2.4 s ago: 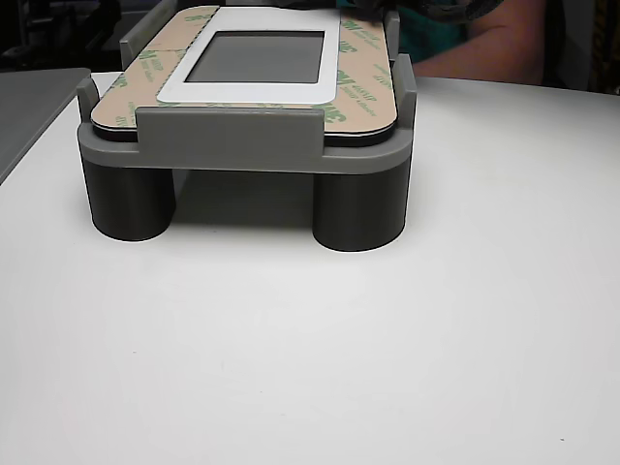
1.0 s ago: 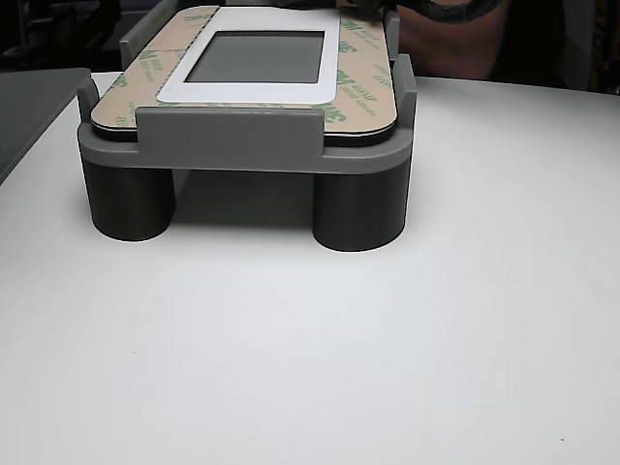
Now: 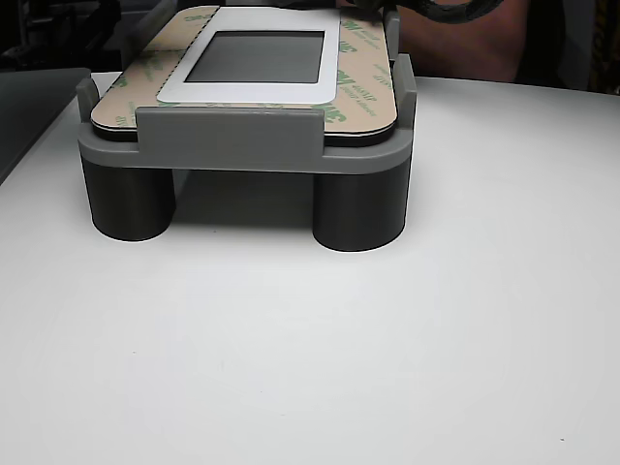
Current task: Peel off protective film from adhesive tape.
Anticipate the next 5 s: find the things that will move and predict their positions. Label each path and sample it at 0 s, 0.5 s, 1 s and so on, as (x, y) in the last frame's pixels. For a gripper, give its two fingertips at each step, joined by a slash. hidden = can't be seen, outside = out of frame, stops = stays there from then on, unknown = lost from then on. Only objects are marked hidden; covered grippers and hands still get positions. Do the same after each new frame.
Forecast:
left gripper: outside outside outside outside outside (250, 12)/(256, 4) (249, 15)/(255, 6) (247, 18)/(254, 8) (245, 23)/(252, 12) stops

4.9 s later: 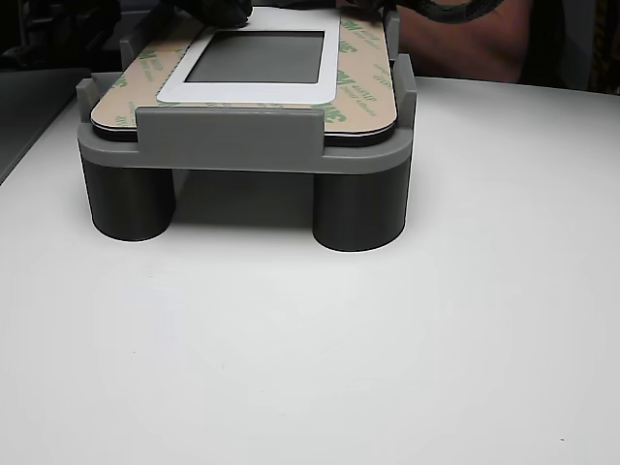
left gripper: (242, 23)/(249, 12) (239, 23)/(246, 11) (236, 22)/(243, 10) (234, 21)/(240, 9) (236, 17)/(241, 6) stops

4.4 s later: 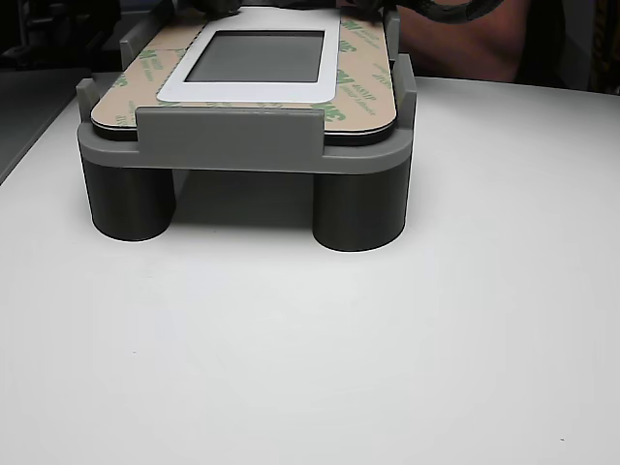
left gripper: (233, 13)/(238, 3) (233, 13)/(238, 3) (233, 13)/(238, 3) (231, 11)/(237, 2) (226, 5)/(232, 0) (220, 5)/(227, 0) (219, 8)/(226, 1) (224, 13)/(231, 5) (230, 17)/(236, 8) (235, 16)/(242, 7) (239, 15)/(246, 6)

